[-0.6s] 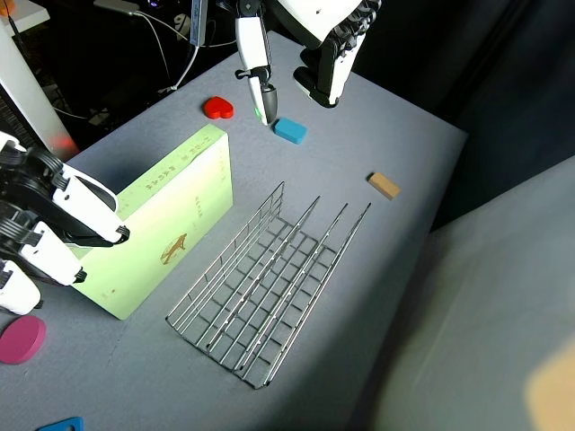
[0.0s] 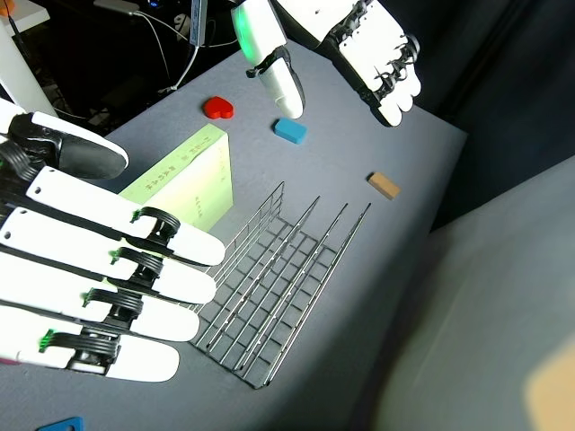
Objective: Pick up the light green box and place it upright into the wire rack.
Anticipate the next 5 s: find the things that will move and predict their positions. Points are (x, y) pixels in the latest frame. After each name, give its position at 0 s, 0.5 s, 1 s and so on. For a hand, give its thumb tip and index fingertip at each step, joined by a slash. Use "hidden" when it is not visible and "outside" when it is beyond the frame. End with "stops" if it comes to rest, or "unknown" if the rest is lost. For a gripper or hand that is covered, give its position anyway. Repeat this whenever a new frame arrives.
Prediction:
light green box: (148, 220) (148, 220) (148, 220) (148, 220) (148, 220) (148, 220) (148, 220) (148, 220) (142, 216) (129, 205) (146, 191)
left white robot hand: (124, 163)/(222, 253) (112, 178)/(208, 235) (101, 193)/(195, 217) (122, 159)/(214, 156) (129, 174)/(225, 177) (132, 180)/(228, 189) (133, 182)/(227, 194) (133, 184)/(217, 196) (134, 185)/(184, 191) (131, 177)/(177, 182) (130, 148)/(198, 144)
right white robot hand: (295, 117)/(392, 124) (313, 102)/(406, 106) (331, 88)/(420, 88) (324, 93)/(417, 95) (325, 91)/(419, 94) (326, 89)/(419, 91) (327, 88)/(418, 91) (325, 89)/(417, 92) (325, 89)/(418, 91) (325, 88)/(417, 90) (324, 84)/(416, 85)

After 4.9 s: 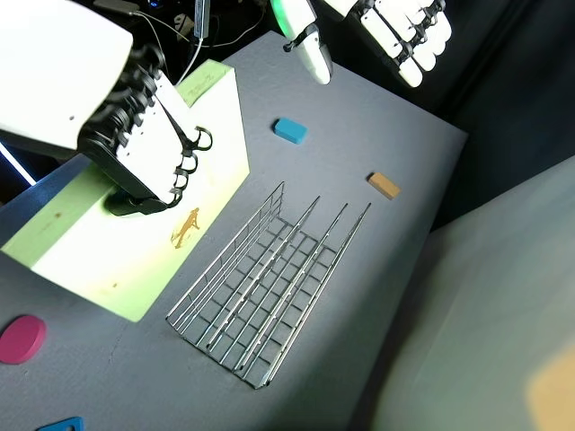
light green box: (137, 191) (178, 192) (219, 193) (230, 202) (233, 212) (237, 223) (239, 232) (242, 240) (245, 249) stops
left white robot hand: (124, 148)/(189, 146) (155, 145)/(234, 136) (185, 142)/(280, 126) (198, 153)/(290, 142) (206, 167)/(290, 164) (214, 181)/(291, 186) (217, 190)/(299, 198) (218, 198)/(308, 207) (220, 205)/(318, 216) (208, 198)/(325, 218) (156, 198)/(253, 210)
right white robot hand: (324, 84)/(416, 85) (324, 84)/(414, 86) (324, 84)/(412, 87) (323, 84)/(411, 88) (322, 84)/(409, 88) (321, 84)/(408, 89) (317, 84)/(405, 89) (313, 84)/(402, 89) (309, 84)/(399, 89) (299, 88)/(391, 95) (288, 93)/(359, 103)

